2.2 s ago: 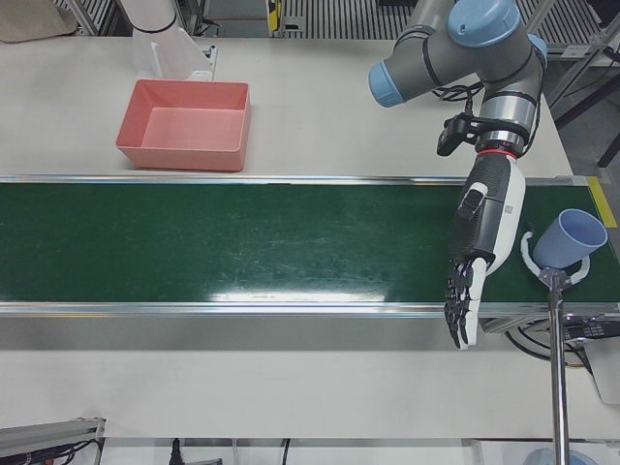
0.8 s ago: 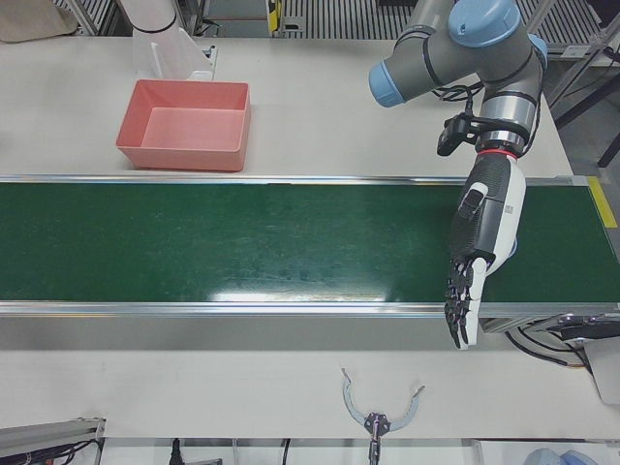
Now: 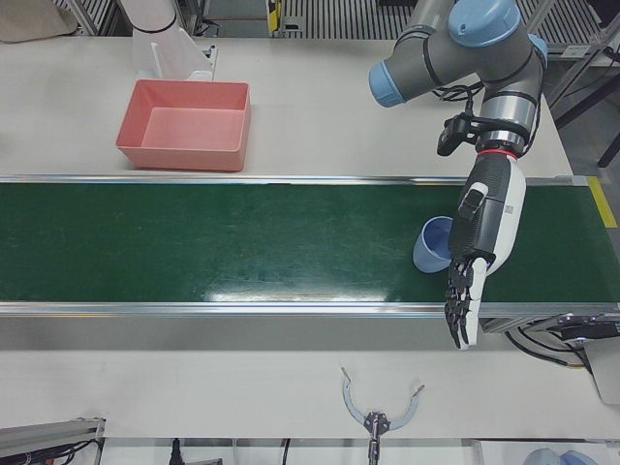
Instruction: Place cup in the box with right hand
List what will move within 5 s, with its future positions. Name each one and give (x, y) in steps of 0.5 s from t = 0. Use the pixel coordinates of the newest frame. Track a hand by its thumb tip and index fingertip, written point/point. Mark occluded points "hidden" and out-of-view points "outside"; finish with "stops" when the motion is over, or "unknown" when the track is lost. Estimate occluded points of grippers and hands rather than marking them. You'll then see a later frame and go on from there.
blue plastic cup: (438, 244) (421, 244) (393, 244) (363, 244) (331, 244) (300, 243) (265, 243) (230, 243) (200, 243) (171, 243) (142, 242)

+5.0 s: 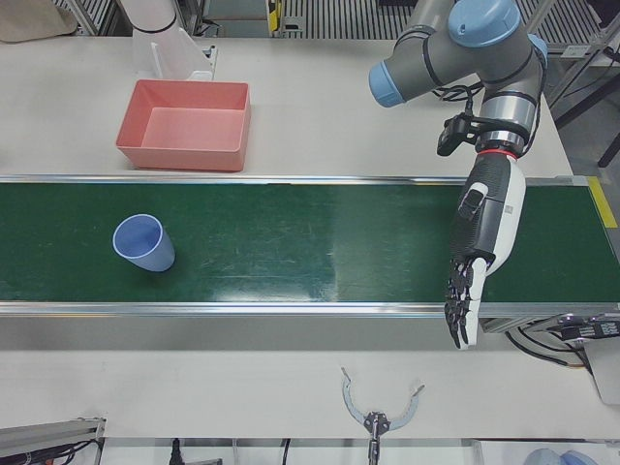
blue plastic cup: (143, 242) (110, 242) (77, 242) (46, 242) (15, 242) (1, 242) (0, 241) hidden hidden hidden hidden

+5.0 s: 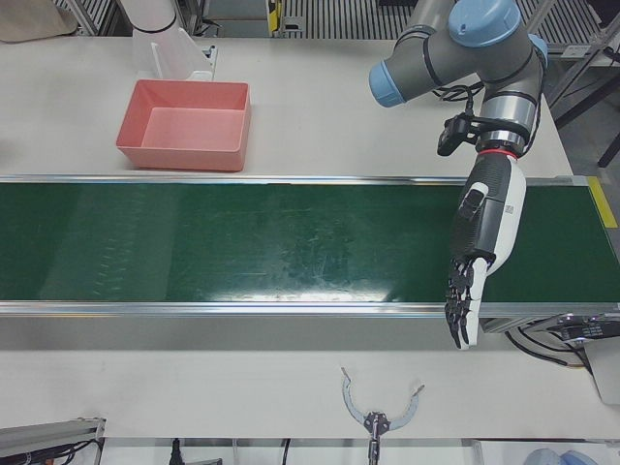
blue plastic cup: hidden hidden hidden hidden (100, 77) (111, 87) (130, 106) (149, 124) (152, 129) stops
left robot hand: outside outside outside outside (96, 47)/(104, 86) (91, 47)/(101, 88) (84, 47)/(96, 91) (76, 47)/(91, 93) outside outside outside

